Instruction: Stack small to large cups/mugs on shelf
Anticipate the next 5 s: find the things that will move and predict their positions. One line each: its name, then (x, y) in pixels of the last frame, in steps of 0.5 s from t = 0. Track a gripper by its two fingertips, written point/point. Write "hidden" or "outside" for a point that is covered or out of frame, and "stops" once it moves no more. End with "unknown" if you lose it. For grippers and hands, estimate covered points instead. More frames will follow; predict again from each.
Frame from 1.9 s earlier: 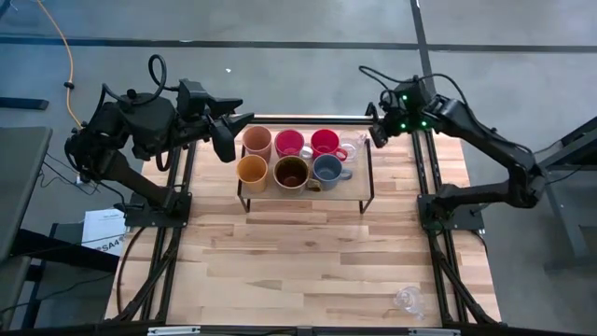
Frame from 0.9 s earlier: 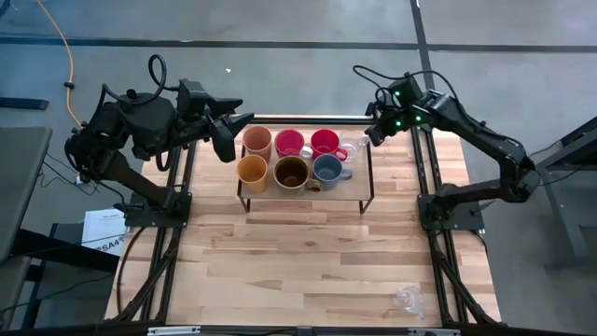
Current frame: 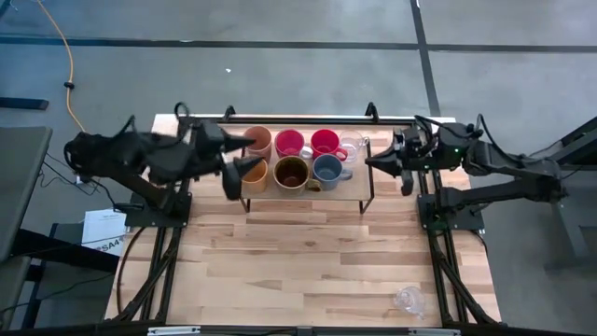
clear glass mug: (409, 301) (409, 301) (409, 301) (409, 301) (409, 301) (409, 301) (410, 299) (401, 268) (374, 204) (356, 187) (352, 184)
robot's left gripper: (256, 137)/(264, 152) (230, 148)/(229, 158) (204, 131)/(204, 133) stops
robot's right gripper: (365, 162)/(365, 162) (362, 158)/(362, 158) (363, 156)/(363, 156) (381, 222)/(381, 219) (413, 279)/(421, 268) (417, 296)/(427, 287) (416, 299)/(422, 293) (417, 277)/(417, 276) (389, 186)/(389, 186) (362, 176)/(362, 176) (360, 170)/(360, 170)

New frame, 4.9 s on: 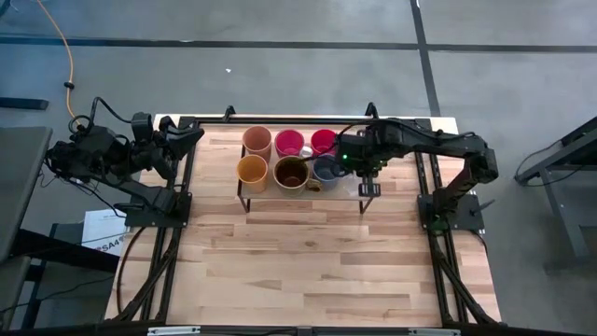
robot's right gripper: (360, 172)/(360, 172) (361, 170)/(361, 170) (360, 170)/(360, 170) (360, 171)/(360, 171) (361, 170)/(361, 169) (361, 172)/(361, 166) (359, 169)/(359, 163) (343, 192)/(343, 191) (351, 198)/(351, 198) (365, 198)/(365, 198) (381, 191)/(381, 191)

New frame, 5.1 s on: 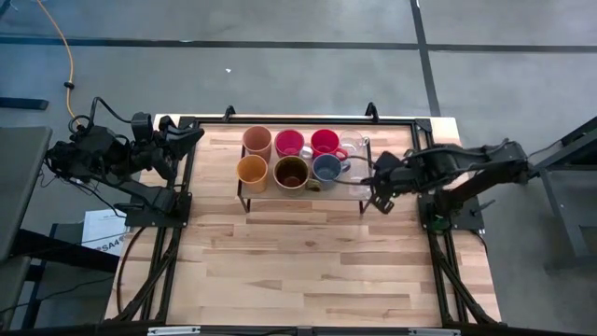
robot's left gripper: (205, 132)/(205, 132) (205, 132)/(205, 132) (205, 132)/(205, 132) (205, 131)/(205, 131) (205, 131)/(205, 131) (205, 131)/(205, 131) (206, 132)/(206, 132) (227, 148)/(227, 148) (222, 146)/(222, 146) (222, 169)/(222, 169) (215, 170)/(215, 170)
robot's right gripper: (381, 184)/(381, 184) (372, 169)/(372, 169) (368, 162)/(368, 162) (368, 199)/(368, 199) (371, 196)/(371, 196) (374, 188)/(374, 188) (374, 180)/(374, 180) (374, 150)/(374, 150) (379, 149)/(379, 149) stops

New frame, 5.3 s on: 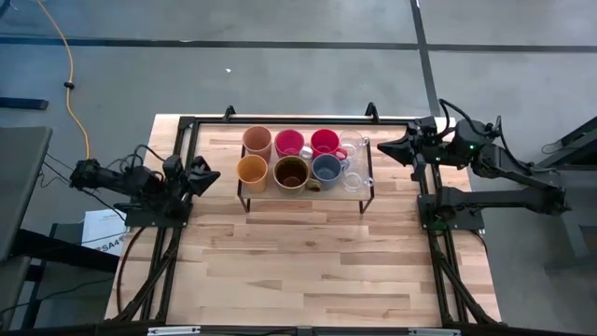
robot's left gripper: (220, 176)/(220, 176) (224, 167)/(224, 167) (228, 173)/(228, 173) (223, 171)/(223, 171) (222, 169)/(222, 169) (228, 175)/(228, 175) (232, 186)/(232, 186) (232, 188)/(232, 188) (233, 185)/(233, 185) (236, 188)/(236, 188) (238, 195)/(238, 195)

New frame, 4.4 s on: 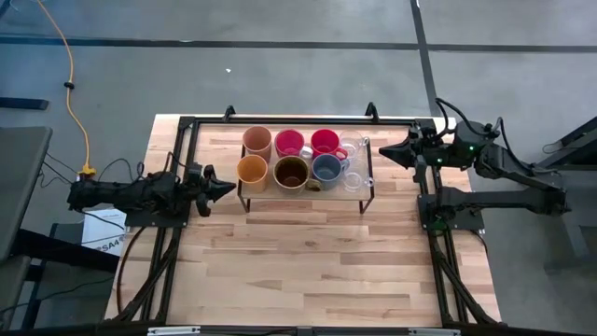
robot's left gripper: (235, 185)/(235, 185) (239, 197)/(239, 197) stops
robot's right gripper: (379, 150)/(379, 150) (379, 152)/(379, 152) (379, 155)/(379, 155) (384, 157)/(384, 157) (396, 165)/(396, 165) (396, 182)/(396, 182) (382, 186)/(382, 186) (372, 186)/(372, 186) stops

